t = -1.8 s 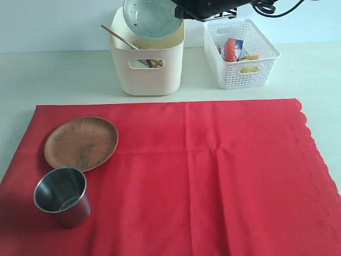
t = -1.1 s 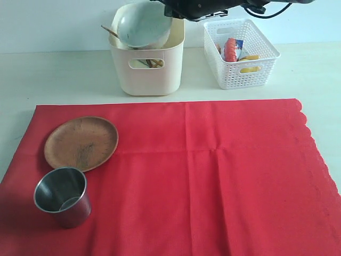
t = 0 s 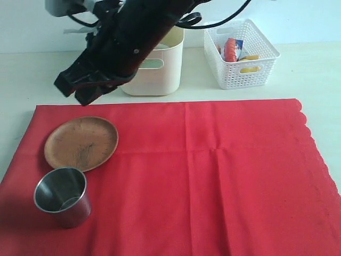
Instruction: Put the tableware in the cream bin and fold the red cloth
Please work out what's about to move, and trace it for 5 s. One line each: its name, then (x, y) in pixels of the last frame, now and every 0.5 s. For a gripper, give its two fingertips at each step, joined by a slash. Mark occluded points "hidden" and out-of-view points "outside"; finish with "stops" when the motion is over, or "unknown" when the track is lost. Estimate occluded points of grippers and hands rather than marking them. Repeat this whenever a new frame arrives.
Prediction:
steel cup: (63, 197) (63, 197) (64, 202) (61, 199) (57, 194) (80, 141) (110, 77) (138, 34) (148, 58) (148, 58) hidden
robot's right gripper: (81, 100)/(86, 98) (29, 189)/(54, 157) (63, 207)/(83, 171) (61, 204)/(81, 168) (71, 186)/(72, 183) (73, 53)/(75, 52) outside (138, 14)/(154, 14) (134, 30)/(163, 32) (113, 84)/(139, 78) (102, 133)/(126, 126)

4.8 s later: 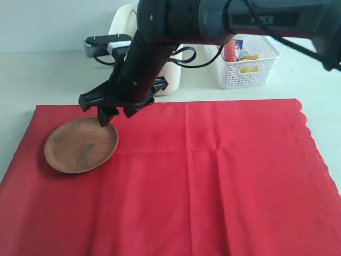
brown wooden plate: (81, 145) (72, 130) (63, 116) (70, 94) (101, 62) (133, 29) (148, 39) stops
robot's right gripper: (102, 121)/(127, 114) (98, 144)/(121, 140) (98, 123)/(102, 122) (102, 53)/(106, 54) outside/(168, 1) (174, 1)/(177, 3) (169, 10)/(179, 16) (159, 16)/(181, 23) outside outside (256, 102)/(256, 102)

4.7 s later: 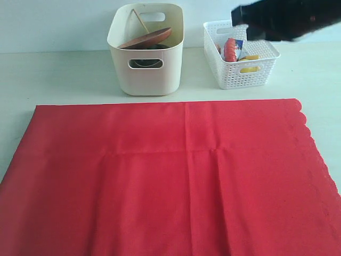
red cloth: (170, 181) (170, 181) (170, 181) (170, 181) (170, 181) (166, 182) (137, 182) (135, 177) (150, 174) (195, 174) (195, 182)
robot's left gripper: outside outside outside outside/(31, 151) (19, 179)/(47, 174) (27, 175)/(29, 175) outside (20, 118)/(22, 118) (127, 95)/(128, 95) (244, 109)/(246, 109) (235, 120)/(291, 138)
robot's right gripper: (247, 36)/(247, 36) (256, 106)/(256, 106) (256, 106)/(256, 106) (256, 105)/(256, 105) (256, 105)/(256, 105) (256, 105)/(256, 105) (222, 153)/(222, 153) (210, 180)/(210, 180) (219, 114)/(219, 114) (294, 24)/(294, 24) (293, 33)/(293, 33)

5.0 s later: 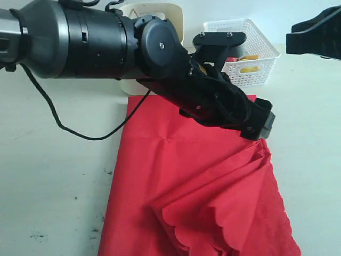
red cloth: (195, 182) (197, 182) (197, 182) (198, 182) (199, 182) (200, 182) (201, 182) (265, 175) (288, 172) stops
robot's left gripper: (236, 121)/(289, 136) (183, 93)/(185, 94) (88, 136)/(89, 137) (84, 141)/(85, 142) stops
robot's right gripper: (294, 32)/(294, 32) (252, 97)/(253, 97) (206, 197)/(206, 197) (192, 153)/(192, 153) (247, 167)/(247, 167) (202, 100)/(202, 100) (202, 168)/(203, 168) (313, 155)/(313, 155) (303, 103)/(303, 103) (290, 160)/(290, 160) outside

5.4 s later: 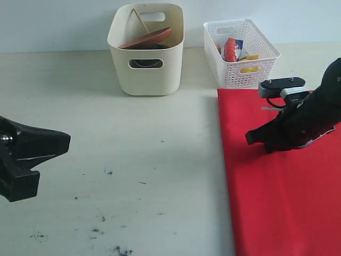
red cloth: (288, 172) (307, 168) (312, 155) (308, 136) (306, 120) (305, 105) (306, 99) (306, 97) (308, 89) stops
robot's left gripper: (83, 145)/(84, 145) (83, 147)/(84, 148) (83, 150)/(84, 151) (82, 156)/(83, 157) (82, 157)/(83, 158) (83, 167)/(84, 167) (83, 169)/(84, 169) (83, 170)/(84, 170) (81, 185)/(83, 186) (32, 99)/(33, 100) (17, 143)/(18, 143)
robot's right gripper: (271, 152)/(272, 151) (327, 142)/(328, 142) outside (324, 126)/(324, 126) (338, 78)/(338, 78) outside (330, 49)/(330, 49) outside (340, 76)/(340, 76) outside outside

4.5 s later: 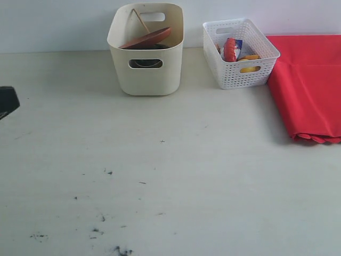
robot's left gripper: (32, 99)/(33, 100) (17, 143)/(18, 143) outside outside outside outside stops

